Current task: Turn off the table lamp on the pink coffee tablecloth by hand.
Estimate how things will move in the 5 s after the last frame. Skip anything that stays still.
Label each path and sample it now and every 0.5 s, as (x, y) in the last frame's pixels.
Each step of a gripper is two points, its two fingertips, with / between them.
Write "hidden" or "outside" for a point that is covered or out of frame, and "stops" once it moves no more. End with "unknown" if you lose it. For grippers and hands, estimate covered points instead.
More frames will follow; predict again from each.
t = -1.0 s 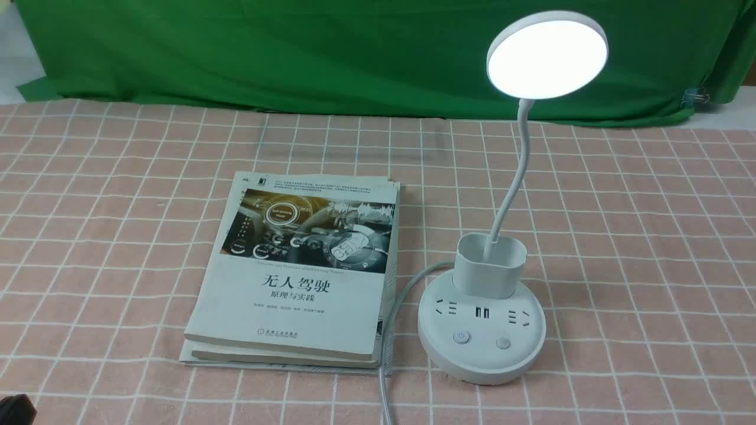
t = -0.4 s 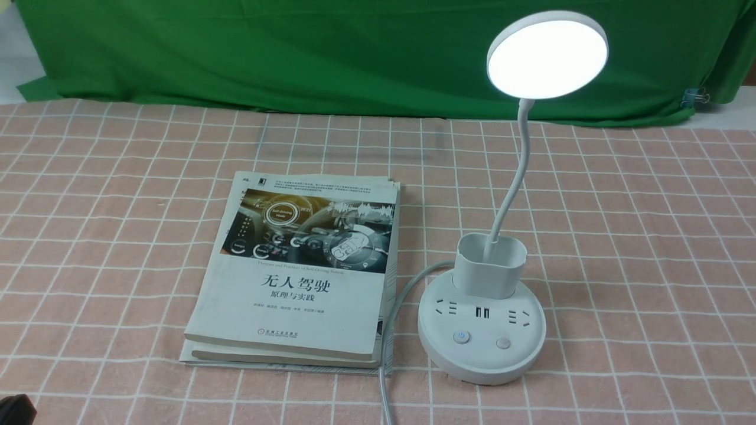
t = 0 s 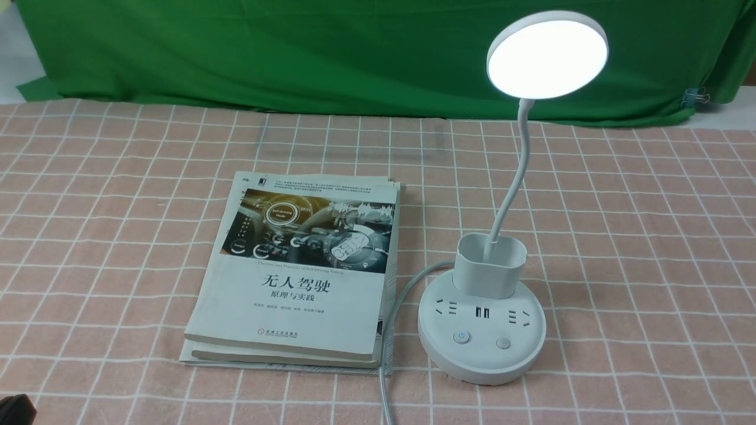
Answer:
robot's right gripper: outside outside outside (675, 354)/(680, 353) (520, 309)/(524, 307) (488, 306)/(492, 305) (485, 311)/(488, 309) (481, 316)/(484, 315) (518, 307)/(521, 305) (594, 299)/(600, 296) (722, 320)/(726, 318)

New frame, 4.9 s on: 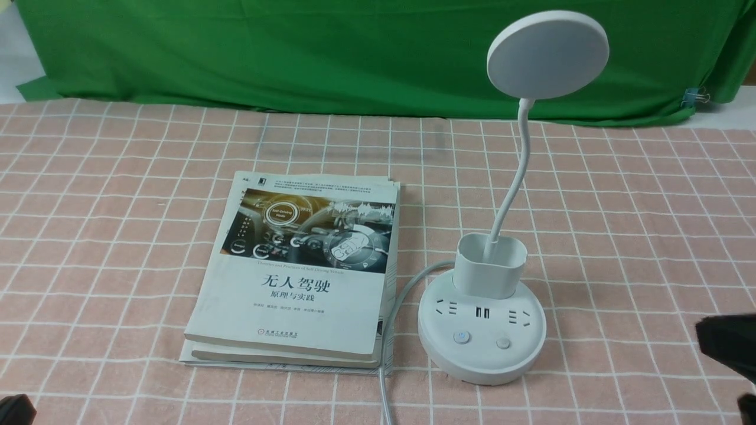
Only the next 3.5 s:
robot's right gripper: (684, 296)/(688, 294) outside outside outside outside outside stops

